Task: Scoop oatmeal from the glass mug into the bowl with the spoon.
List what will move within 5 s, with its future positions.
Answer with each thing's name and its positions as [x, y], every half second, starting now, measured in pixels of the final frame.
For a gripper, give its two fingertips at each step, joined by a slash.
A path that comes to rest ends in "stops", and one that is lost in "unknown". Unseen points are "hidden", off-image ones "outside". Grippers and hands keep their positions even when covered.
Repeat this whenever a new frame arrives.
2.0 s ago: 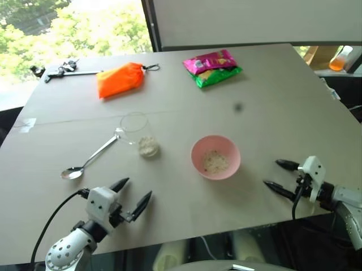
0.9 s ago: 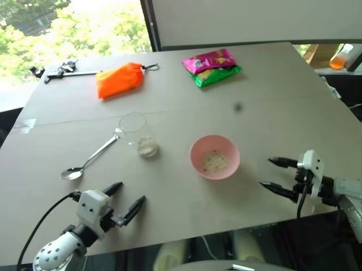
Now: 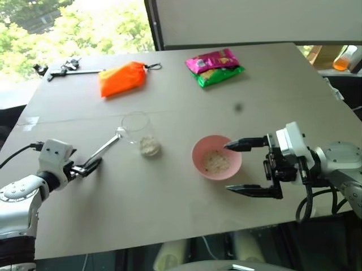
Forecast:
metal spoon: [90, 159] [87, 160] [78, 176] [82, 134] [132, 115] [187, 119] [192, 119] [193, 120] [196, 117] [201, 113] [201, 110]
glass mug with oatmeal: [141, 134] [132, 138] [126, 144] [134, 138] [136, 136] [135, 136] [134, 136] stops
left gripper: [77, 150]/[102, 158] [88, 156]/[92, 159] [78, 173]/[82, 174] [82, 132]/[87, 133] [132, 111]/[137, 113] [186, 116]/[190, 119] [191, 118]/[195, 120] [192, 118]/[196, 121] [163, 126]/[184, 145] [89, 160]/[122, 161] [82, 147]/[112, 149]
right gripper: [223, 147]/[225, 187] [225, 146]/[224, 185] [225, 146]/[223, 183] [218, 133]/[216, 169] [217, 112]/[207, 134] [211, 95]/[200, 100] [203, 92]/[198, 93] [204, 95]/[201, 97] [212, 89]/[208, 90] [215, 86]/[212, 87] [215, 83]/[212, 85]

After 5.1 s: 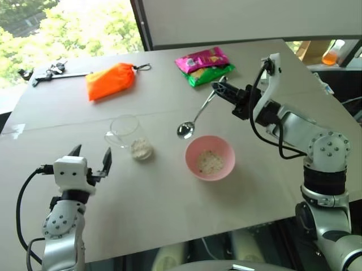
metal spoon: [201, 110] [201, 110] [201, 110] [201, 110] [201, 110] [195, 103] [173, 100] [175, 126] [179, 120] [177, 125] [180, 112]
glass mug with oatmeal: [132, 137] [133, 137] [136, 136] [138, 136] [138, 137] [142, 137] [159, 134] [176, 132] stops
left gripper: [81, 144]/[110, 147] [89, 126]/[115, 134] [99, 122]/[119, 132] [108, 125]/[120, 132] [113, 125]/[120, 130] [120, 124]/[123, 128] [141, 118]/[143, 123] [161, 113]/[163, 117] stops
right gripper: [215, 83]/[212, 84] [215, 83]/[212, 84] [215, 84]/[212, 85] [215, 84]/[212, 86] [215, 84]/[212, 85] [208, 75]/[205, 76] [180, 69]/[177, 70] [173, 100]/[169, 104] [176, 96]/[171, 99] [175, 102]/[171, 105] [181, 89]/[178, 90]

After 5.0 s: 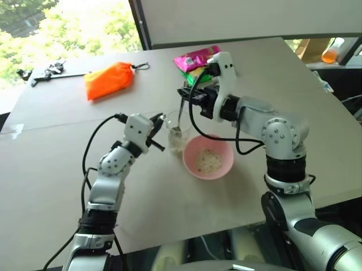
metal spoon: [180, 112] [182, 107] [182, 106] [183, 105] [187, 103] [192, 101] [196, 99] [198, 99] [198, 99] [204, 112] [212, 129]
right gripper: [181, 89]/[178, 90] [185, 83]/[181, 84] [185, 81]/[181, 82] [186, 80]/[183, 81] [194, 78]/[191, 80] [206, 77]/[202, 78] [216, 76]/[212, 77] [219, 77]/[215, 78] [219, 77]/[215, 78] [223, 88]/[219, 89] [229, 102]/[225, 104]

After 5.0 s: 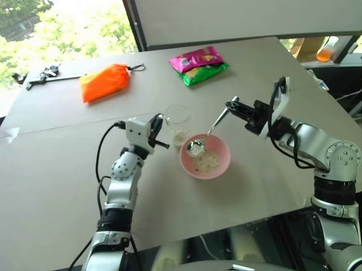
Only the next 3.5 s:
metal spoon: [212, 129] [217, 129] [208, 120] [195, 79] [183, 110] [174, 121] stops
glass mug with oatmeal: [178, 127] [178, 127] [179, 126] [178, 126] [174, 127] [168, 127] stops
left gripper: [160, 113]/[163, 116] [160, 113]/[163, 116] [161, 113]/[164, 115] [160, 112]/[163, 115] [156, 112]/[159, 115] [148, 114]/[153, 117] [143, 118]/[154, 123] [139, 133]/[152, 137]
right gripper: [229, 102]/[225, 104] [217, 104]/[213, 108] [206, 97]/[202, 100] [205, 45]/[200, 47] [208, 73]/[200, 74] [236, 59]/[219, 61] [243, 67]/[226, 71] [252, 107]/[238, 115]

